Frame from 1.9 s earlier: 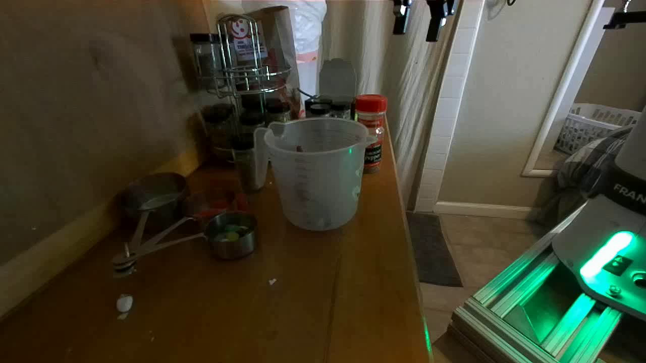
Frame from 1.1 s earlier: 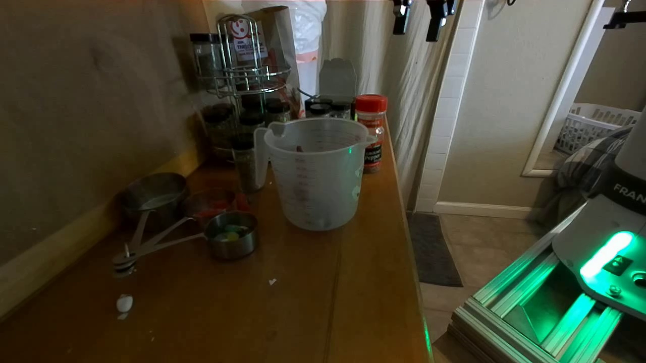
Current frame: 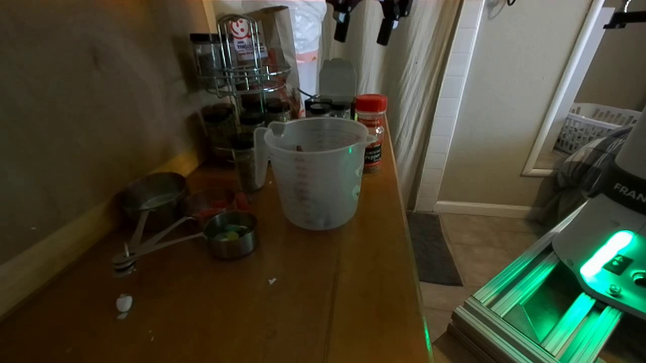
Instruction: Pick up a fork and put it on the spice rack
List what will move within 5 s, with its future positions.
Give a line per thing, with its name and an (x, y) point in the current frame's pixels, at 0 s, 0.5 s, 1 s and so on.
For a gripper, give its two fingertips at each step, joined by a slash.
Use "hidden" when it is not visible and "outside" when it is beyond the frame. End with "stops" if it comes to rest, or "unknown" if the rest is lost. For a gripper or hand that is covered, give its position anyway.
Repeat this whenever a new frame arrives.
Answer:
gripper: (380, 43)/(341, 41) (369, 40)/(334, 36) (367, 41)/(332, 37) (353, 40)/(326, 36) (335, 57)/(314, 60) (316, 64)/(298, 68) (308, 66)/(293, 71) (307, 74)/(292, 80) (309, 85)/(297, 91) (310, 92)/(301, 98) (305, 97)/(303, 98)

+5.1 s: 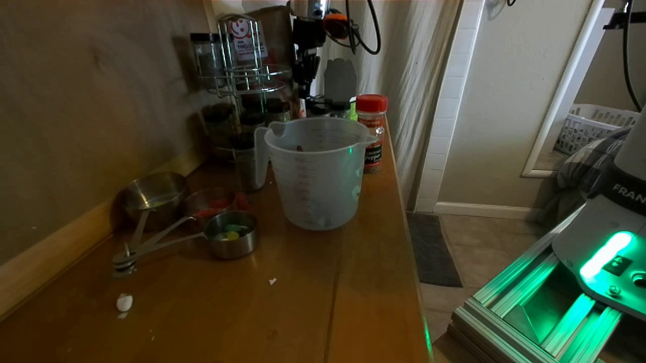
metal fork: (320, 100) (315, 88) (307, 61) (291, 27) (273, 28) (270, 20) (280, 27) (281, 30) (274, 30) (271, 32) (267, 35)
gripper: (305, 97)/(302, 98) (297, 86)/(294, 88) (280, 42)/(277, 43) outside outside outside outside outside outside outside outside

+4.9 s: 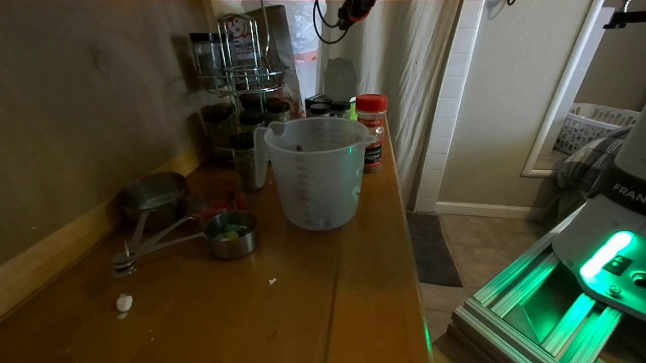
metal fork: (265, 35) (277, 31) (289, 27) (295, 28) (274, 32) (262, 30) (265, 27) (268, 24) (265, 36) (256, 55) (240, 76)
gripper: outside outside outside outside outside (231, 18)/(234, 20) (231, 8)/(233, 9) outside (224, 18)/(227, 18) (217, 33)/(223, 34) (199, 14)/(217, 17)

